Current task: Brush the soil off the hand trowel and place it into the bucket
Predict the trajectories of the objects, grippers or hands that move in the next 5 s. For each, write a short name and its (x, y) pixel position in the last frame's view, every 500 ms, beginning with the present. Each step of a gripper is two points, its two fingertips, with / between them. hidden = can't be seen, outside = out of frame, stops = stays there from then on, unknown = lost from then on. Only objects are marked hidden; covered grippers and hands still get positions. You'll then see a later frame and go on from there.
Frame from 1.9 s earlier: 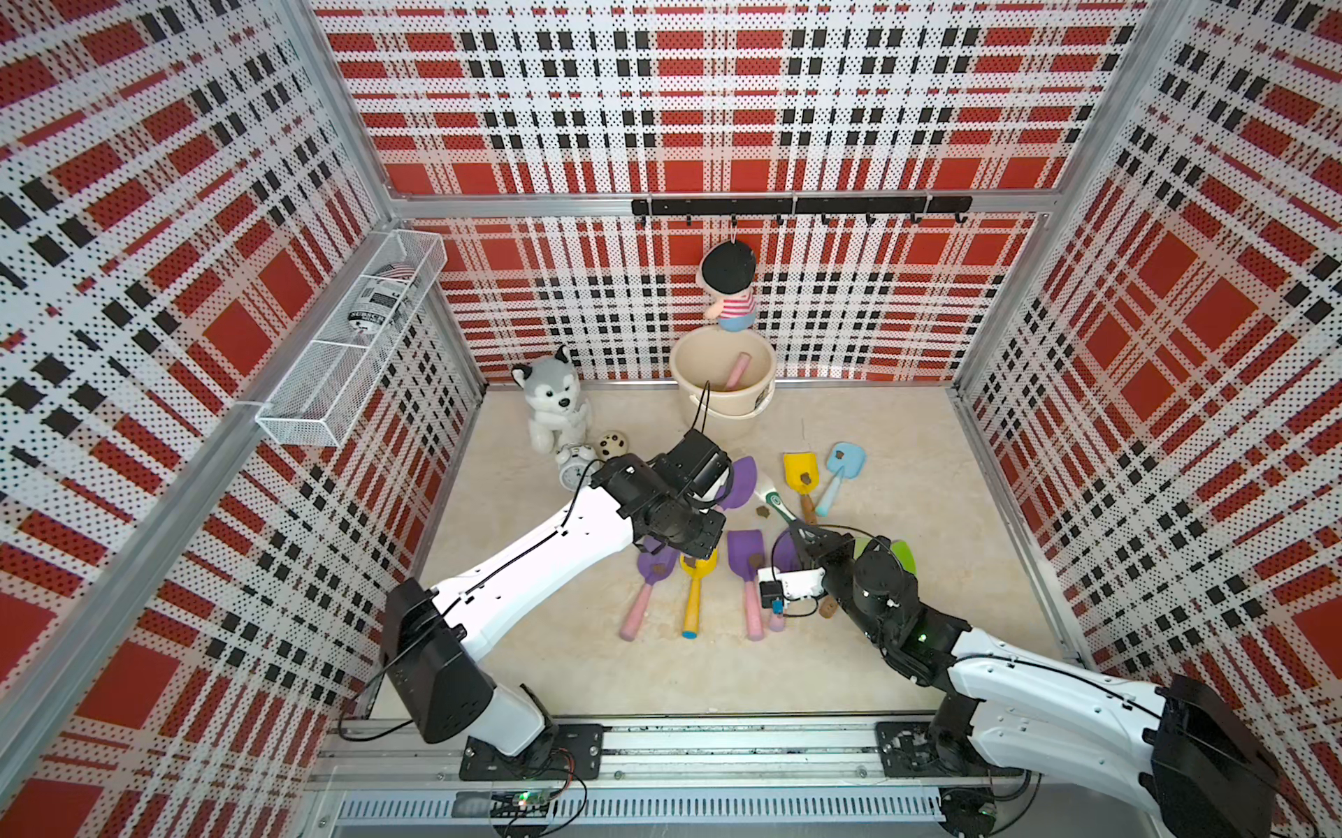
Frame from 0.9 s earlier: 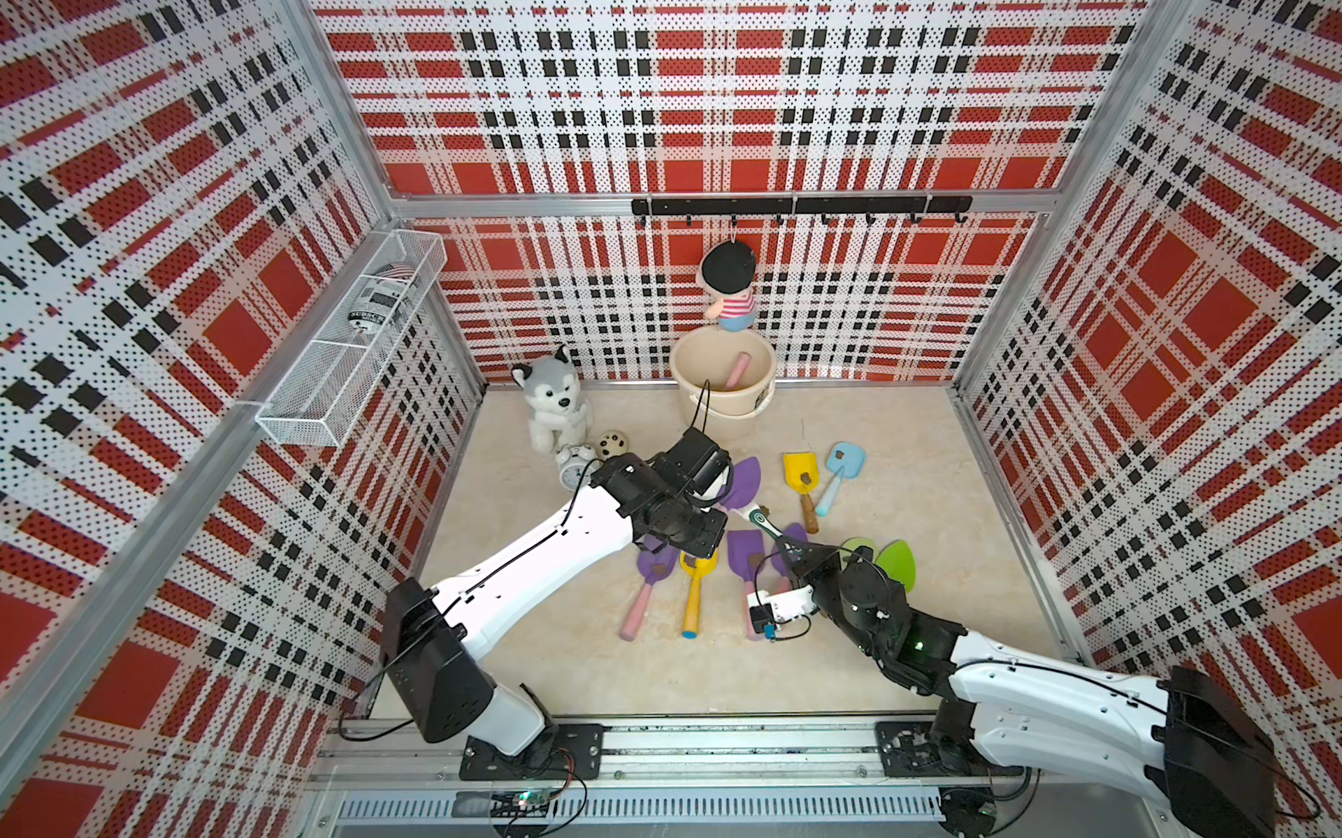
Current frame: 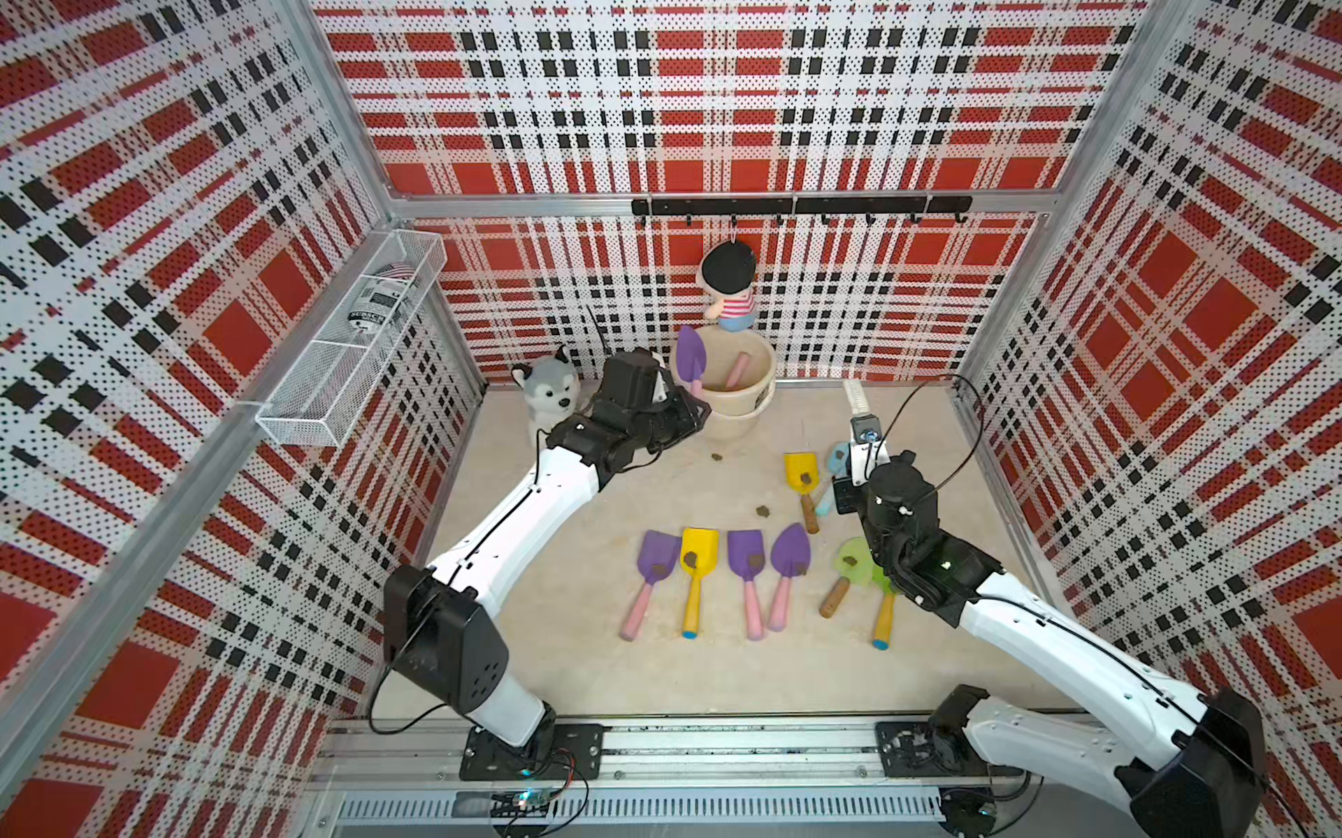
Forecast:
purple pointed trowel with pink handle: (692, 375) (715, 356) (730, 371) (731, 377) stops
purple square trowel with pink handle: (648, 582) (648, 582) (648, 582) (648, 582) (648, 582) (648, 582) (648, 582) (648, 582) (648, 582) (654, 576) (673, 543)
white and green brush: (862, 429) (858, 461) (866, 465) (866, 469) (866, 473) (854, 475) (846, 477) (843, 478) (843, 474) (838, 476) (812, 490)
robot's left gripper: (700, 417)/(710, 410) (732, 373)/(733, 359) (747, 373)/(747, 360) (748, 377)/(749, 346) (728, 365)/(740, 339) (667, 449)/(696, 441) (624, 559)/(656, 555) (626, 604)/(661, 601) (627, 622)/(654, 621) (645, 623)/(660, 623) (664, 600)/(678, 600)
robot's right gripper: (852, 447)/(862, 445) (855, 470)/(864, 469) (863, 475)/(872, 475) (870, 482)/(879, 481) (866, 484)/(876, 484) (854, 484)/(863, 484) (845, 485)/(854, 484) (842, 486)/(851, 485) (840, 480)/(849, 478) (840, 479)/(849, 478) (821, 492)/(828, 490)

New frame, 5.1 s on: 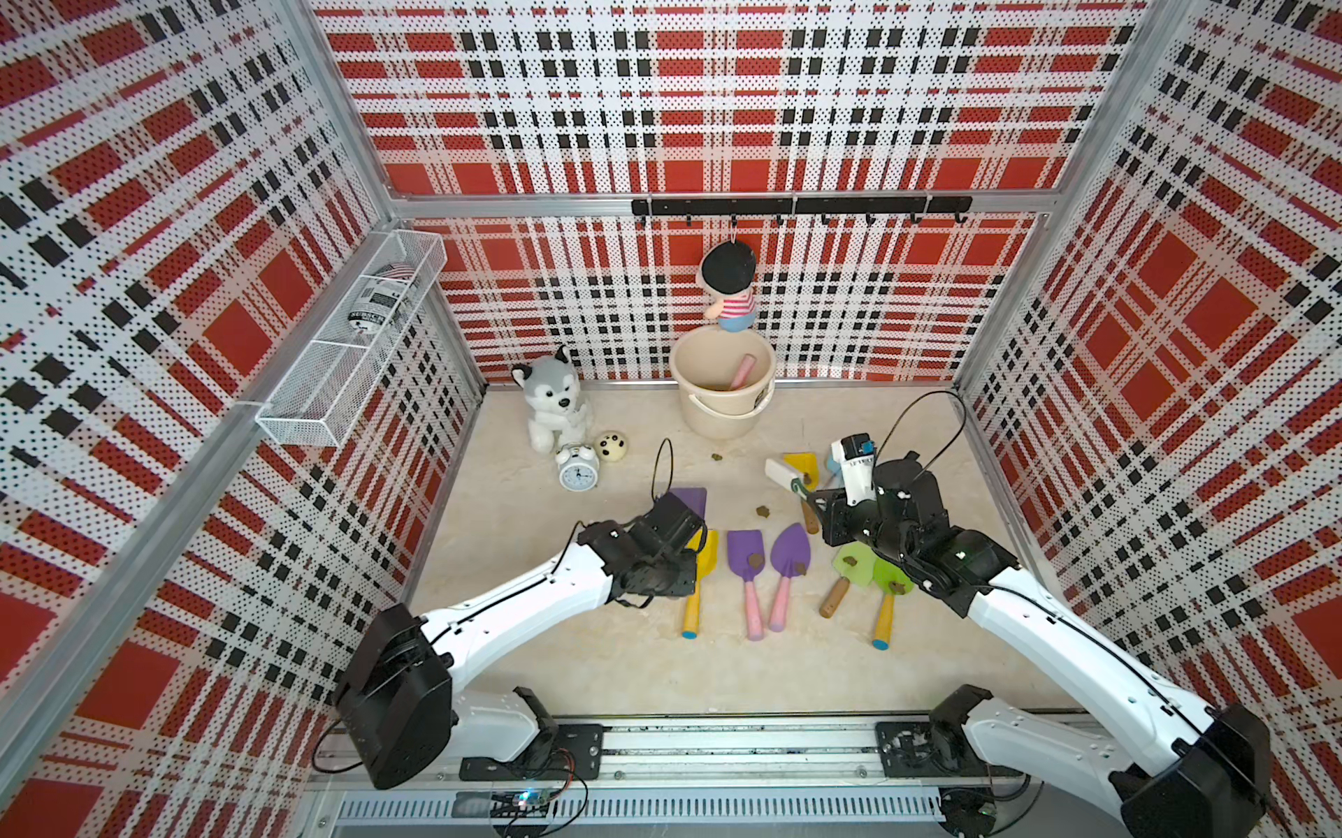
purple square trowel with pink handle: (677, 536) (680, 527) (683, 517) (689, 520) (692, 522) (691, 517) (691, 510) (688, 507) (682, 513) stops
white and green brush: (807, 492) (779, 505) (750, 517) (751, 511) (753, 512) (759, 506) (766, 496) (764, 502) (738, 549) (748, 532) (757, 516)
robot's left gripper: (671, 577)/(684, 577) (655, 553)/(669, 555) (666, 554)/(680, 556) (673, 561)/(687, 564) (678, 560)/(692, 564) (681, 557)/(695, 560) (681, 554)/(694, 558) (669, 545)/(684, 547) (661, 558)/(676, 561) stops
robot's right gripper: (807, 498)/(814, 497) (779, 520)/(782, 520) (755, 517)/(757, 518) (761, 514)/(765, 515) (764, 507)/(767, 507) (760, 519)/(763, 519) (804, 486)/(808, 486) (765, 537)/(770, 530) (743, 567)/(743, 560) (756, 535)/(756, 529) (767, 545)/(767, 538)

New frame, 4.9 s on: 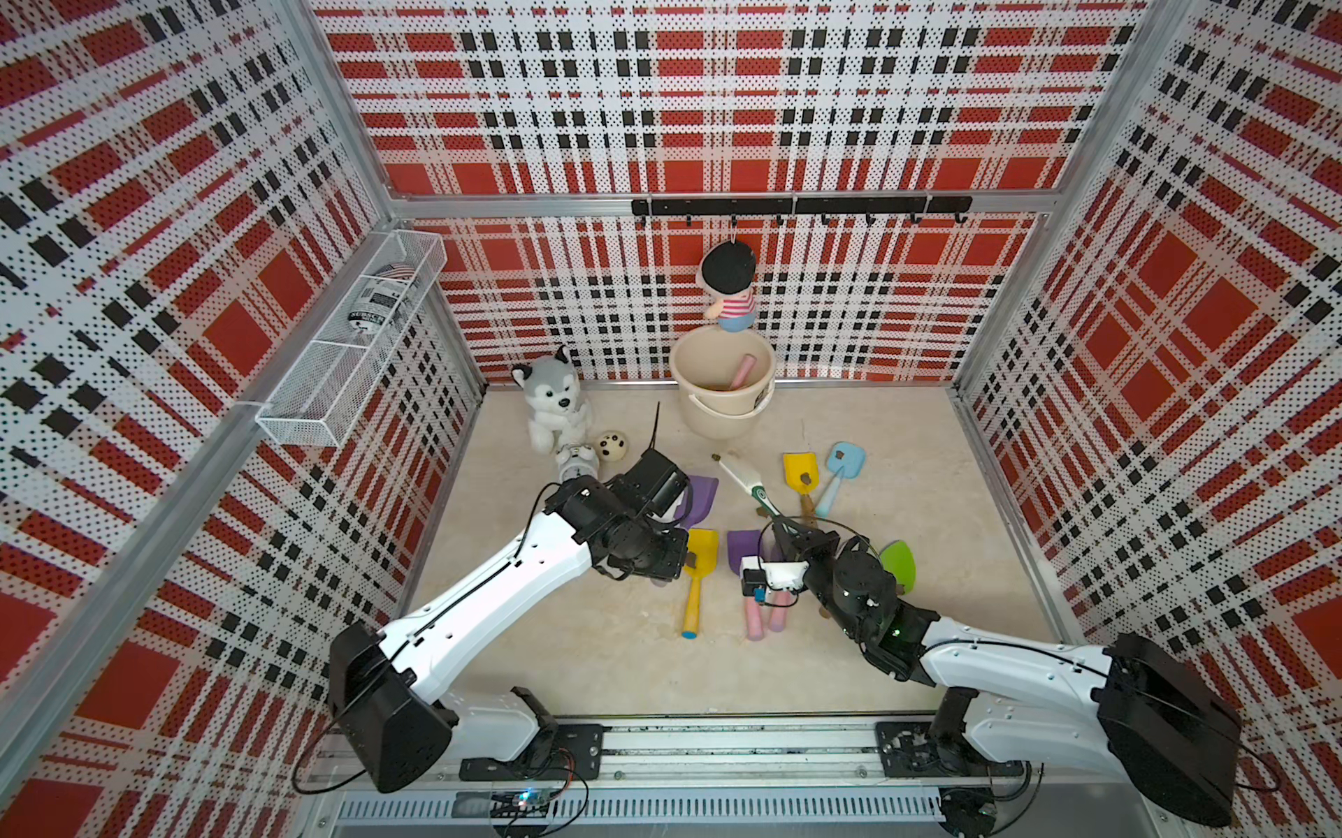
purple square trowel with pink handle: (679, 520) (684, 520) (684, 520) (677, 515) (678, 501) (685, 493) (709, 422) (732, 350) (741, 360) (744, 373) (742, 376)
white and green brush: (763, 499) (738, 566) (755, 524) (754, 478) (739, 489) (749, 476) (802, 460) (854, 445) (865, 451) stops
robot's left gripper: (664, 564)/(679, 567) (668, 563)/(682, 566) (670, 563)/(684, 566) (660, 556)/(674, 559) (663, 537)/(677, 539) (667, 538)/(681, 541) (699, 452)/(712, 448) (751, 370)/(754, 358) (764, 373)/(765, 360) (765, 373)/(766, 349) (745, 361)/(755, 332)
robot's right gripper: (774, 525)/(775, 519) (741, 571)/(740, 565) (760, 537)/(759, 531) (772, 493)/(777, 485) (739, 500)/(743, 496) (769, 478)/(773, 478) (835, 460)/(839, 461) (870, 465)/(875, 466) (880, 475)/(885, 476) stops

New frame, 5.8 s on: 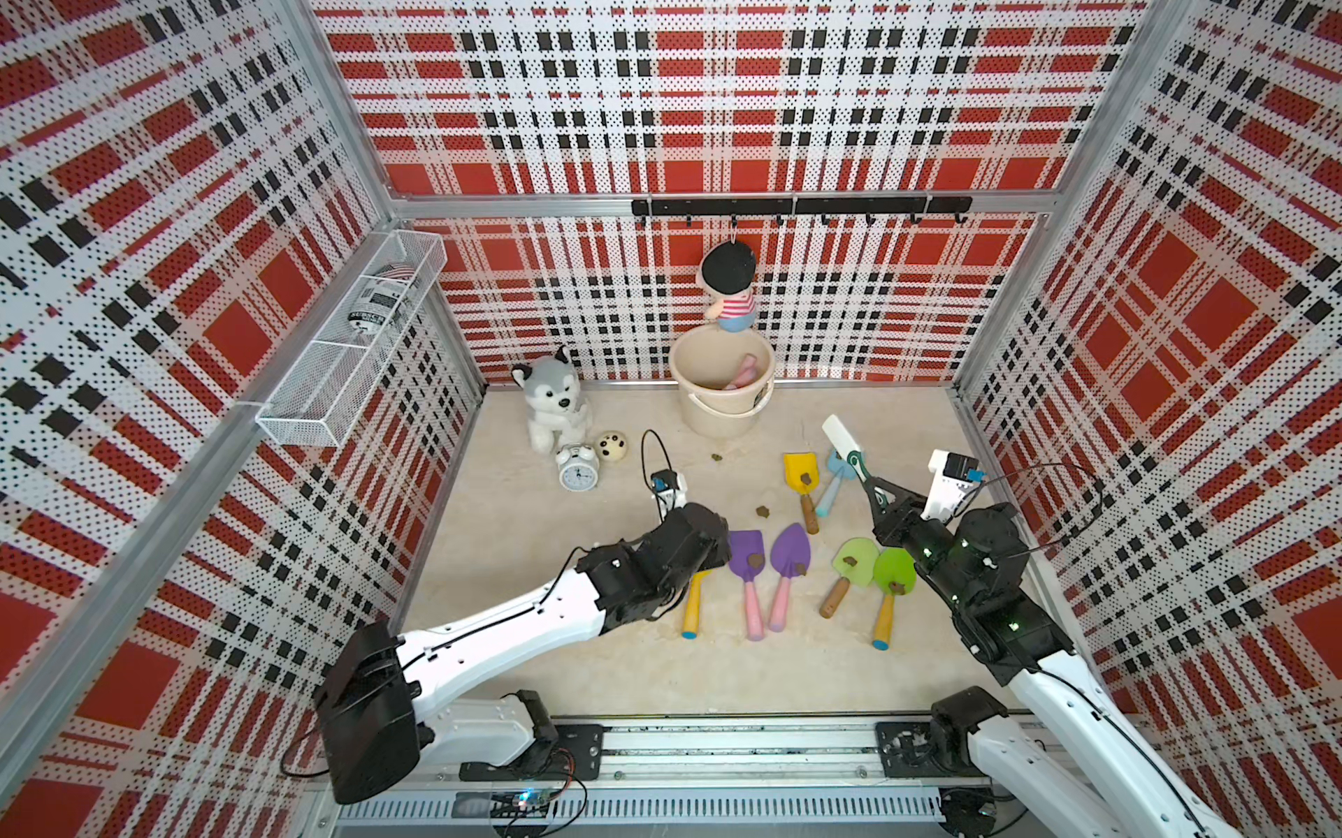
yellow trowel with blue-tipped handle: (694, 580) (694, 580) (695, 580) (698, 574) (702, 543) (699, 525) stops
white and green brush: (858, 465) (855, 465) (854, 466) (853, 468) (831, 477) (777, 512) (757, 528) (762, 506) (764, 511) (772, 510) (774, 503)
robot's left gripper: (693, 532)/(725, 524) (669, 601)/(700, 597) (672, 614)/(701, 613) (680, 619)/(695, 619) (687, 579)/(702, 580) (680, 565)/(694, 568) (678, 567)/(692, 570) (684, 564)/(698, 567) stops
robot's right gripper: (869, 480)/(875, 481) (865, 481)/(870, 482) (868, 483)/(874, 484) (866, 483)/(872, 485) (850, 490)/(854, 491) (791, 518)/(793, 517) (766, 528)/(769, 527) (791, 503)/(793, 503) stops

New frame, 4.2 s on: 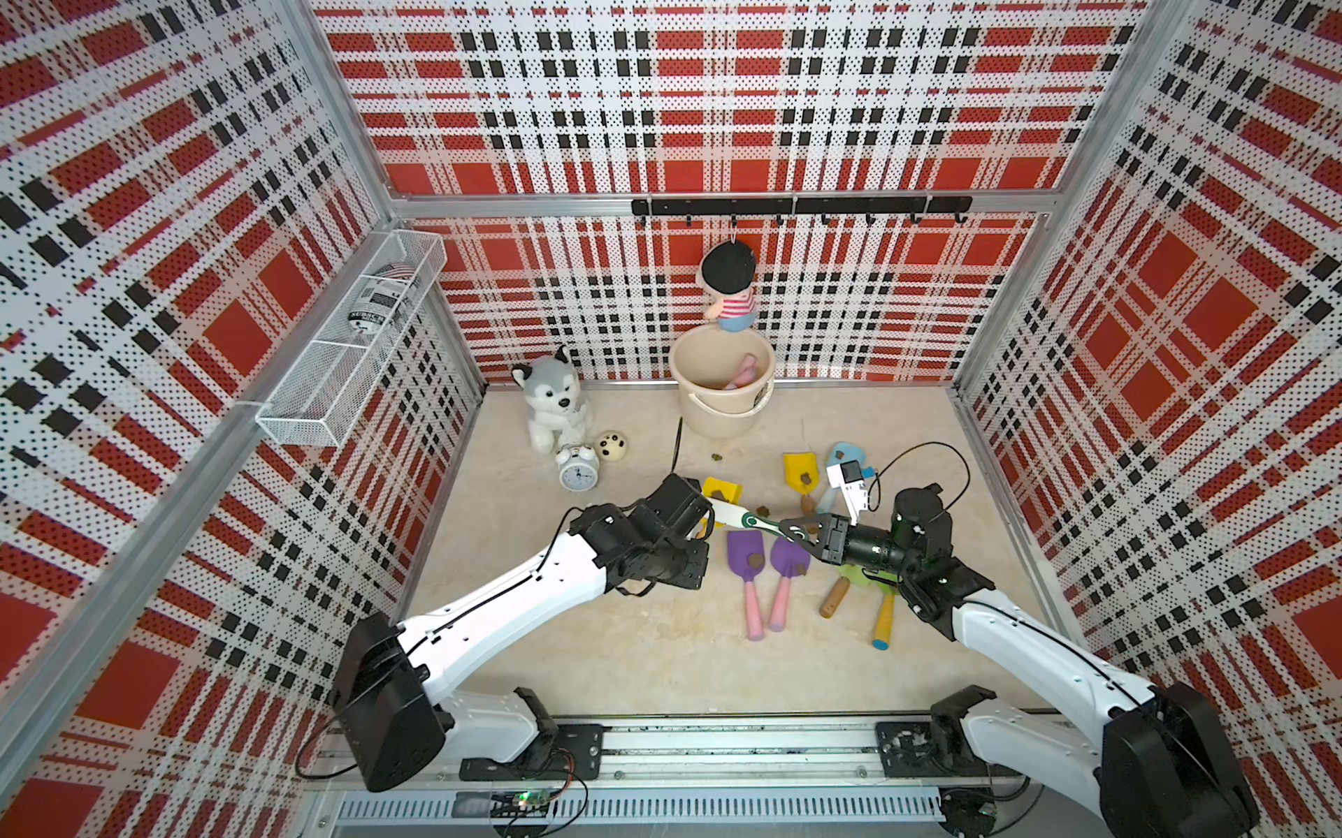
yellow trowel with blue-tipped handle: (705, 526) (708, 528) (710, 528) (706, 525) (703, 514) (703, 515) (704, 515) (710, 517) (716, 500) (725, 436) (713, 377)
white and green brush: (763, 524) (777, 501) (767, 510) (765, 516) (764, 532) (761, 543) (781, 526) (760, 548) (779, 514) (815, 464) (845, 460)
robot's left gripper: (685, 563)/(699, 567) (689, 568)/(704, 572) (691, 566)/(706, 570) (691, 565)/(705, 569) (683, 545)/(698, 547) (683, 555)/(698, 558) (684, 556)/(699, 559) (690, 555)/(704, 558) (691, 554)/(706, 557) (713, 472)/(726, 469) (728, 397)/(731, 385)
robot's right gripper: (781, 526)/(783, 526) (801, 507)/(804, 507) (781, 522)/(783, 522) (809, 501)/(813, 500) (801, 534)/(805, 526) (774, 561)/(774, 554) (804, 530)/(805, 523) (769, 567)/(768, 561) (793, 532)/(793, 526) (825, 479)/(833, 474) (851, 471)/(860, 470)

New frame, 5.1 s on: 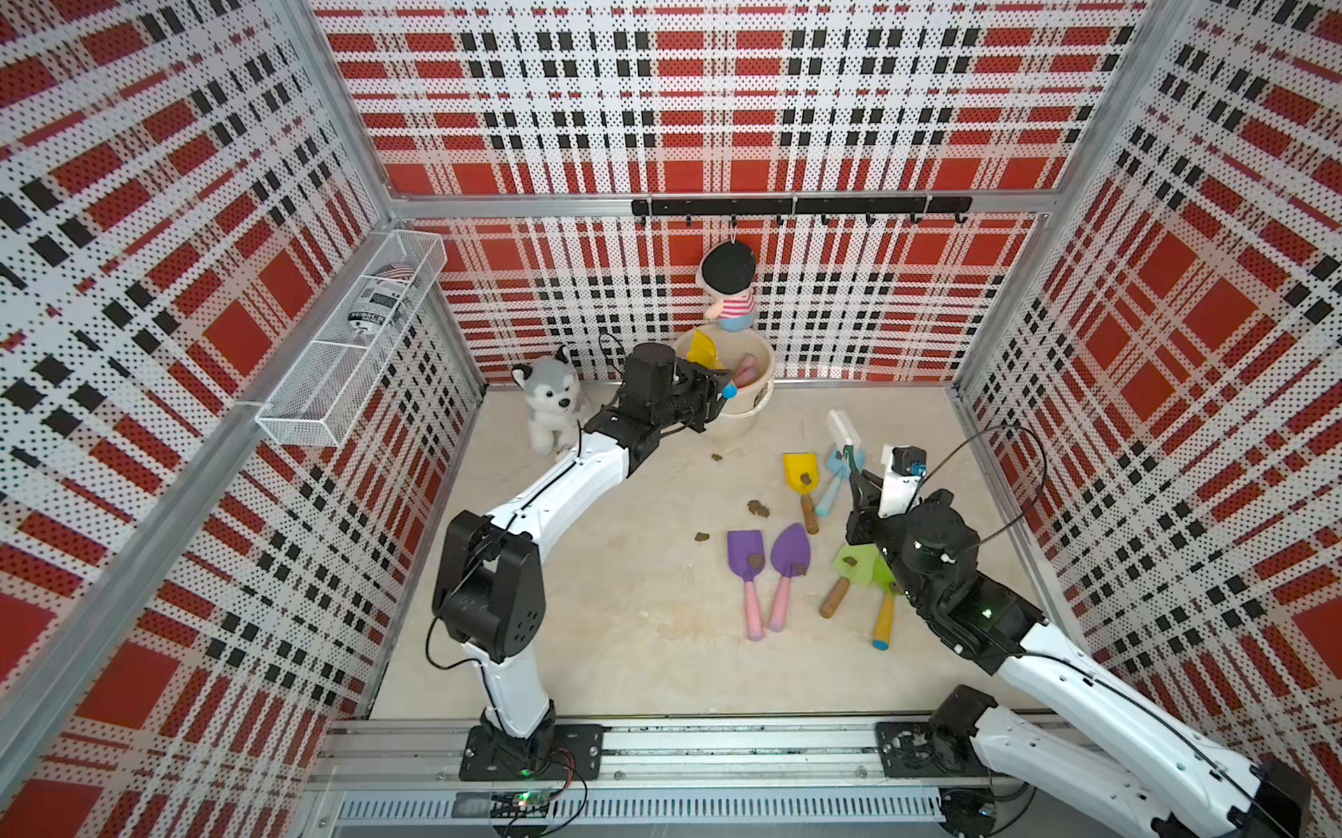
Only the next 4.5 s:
white and green brush: (851, 459) (860, 465) (866, 468) (869, 469) (867, 469) (865, 472) (862, 480) (859, 488) stops
robot's left gripper: (731, 386)/(733, 373) (753, 364)/(752, 350) (752, 368)/(751, 355) (754, 363)/(751, 332) (748, 373)/(760, 343) (723, 525)/(752, 507) (730, 587)/(764, 579) (727, 606)/(754, 603) (736, 615)/(757, 615) (736, 618)/(750, 619)
robot's right gripper: (854, 474)/(863, 473) (861, 481)/(870, 481) (868, 483)/(877, 483) (872, 485)/(881, 484) (868, 483)/(877, 482) (865, 487)/(873, 486) (874, 483)/(880, 485) (870, 493)/(875, 495) stops

